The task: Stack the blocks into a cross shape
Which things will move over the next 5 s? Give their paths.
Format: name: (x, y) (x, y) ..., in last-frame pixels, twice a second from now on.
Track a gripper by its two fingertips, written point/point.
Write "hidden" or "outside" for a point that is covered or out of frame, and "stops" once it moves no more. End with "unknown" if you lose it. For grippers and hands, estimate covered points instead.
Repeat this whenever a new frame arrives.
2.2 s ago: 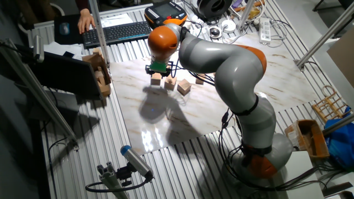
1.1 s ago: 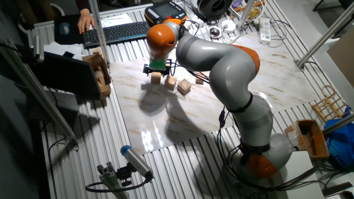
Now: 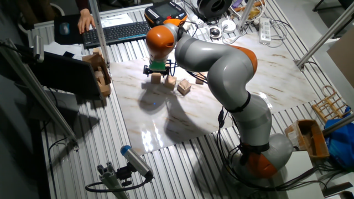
gripper: (148, 75)/(163, 76) (149, 76)/(162, 76) (150, 76)/(161, 77) (150, 76)/(161, 77) (151, 76)/(160, 77) (151, 75)/(160, 76) (152, 74)/(161, 76) (153, 74)/(161, 77) (153, 73)/(161, 78) stops

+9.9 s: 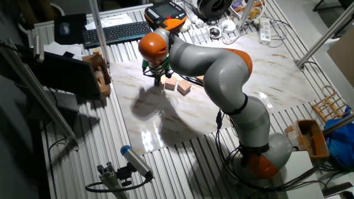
gripper: (160, 75)/(159, 84) (159, 76)/(159, 84) (160, 75)/(159, 85) (160, 72)/(159, 84) (160, 73)/(160, 81) (165, 73)/(165, 76) (166, 74)/(166, 74) (166, 74)/(166, 74) (166, 74)/(166, 74) (168, 73)/(168, 73) (171, 72)/(171, 72)

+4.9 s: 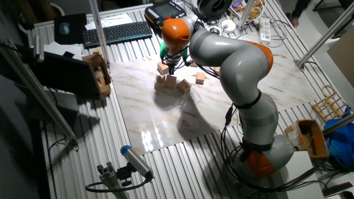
gripper: (170, 72)/(170, 72) (171, 72)/(171, 72) (171, 73)/(171, 73) (171, 74)/(171, 74) (170, 75)/(170, 75) (169, 76)/(169, 76) (169, 74)/(169, 74) (171, 73)/(171, 73) (175, 74)/(175, 74) stops

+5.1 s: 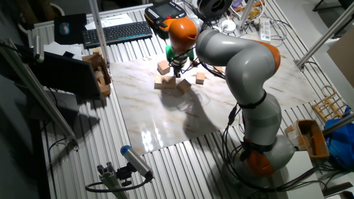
gripper: (175, 76)/(175, 76) (170, 77)/(170, 77) (164, 78)/(164, 78) (160, 78)/(160, 78) (157, 79)/(157, 79) (157, 78)/(157, 78) (157, 78)/(157, 78) (155, 78)/(155, 78) (153, 79)/(153, 79) stops

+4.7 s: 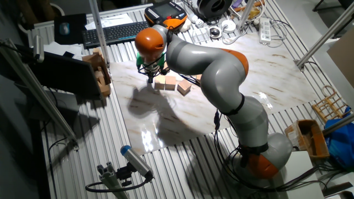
gripper: (151, 79)/(151, 79) (152, 79)/(152, 79) (152, 80)/(152, 80) (152, 80)/(152, 80) (153, 80)/(153, 80) (154, 80)/(154, 80) (153, 80)/(153, 80) (153, 80)/(153, 80) (152, 79)/(152, 79) (159, 75)/(159, 75) (163, 72)/(163, 77)

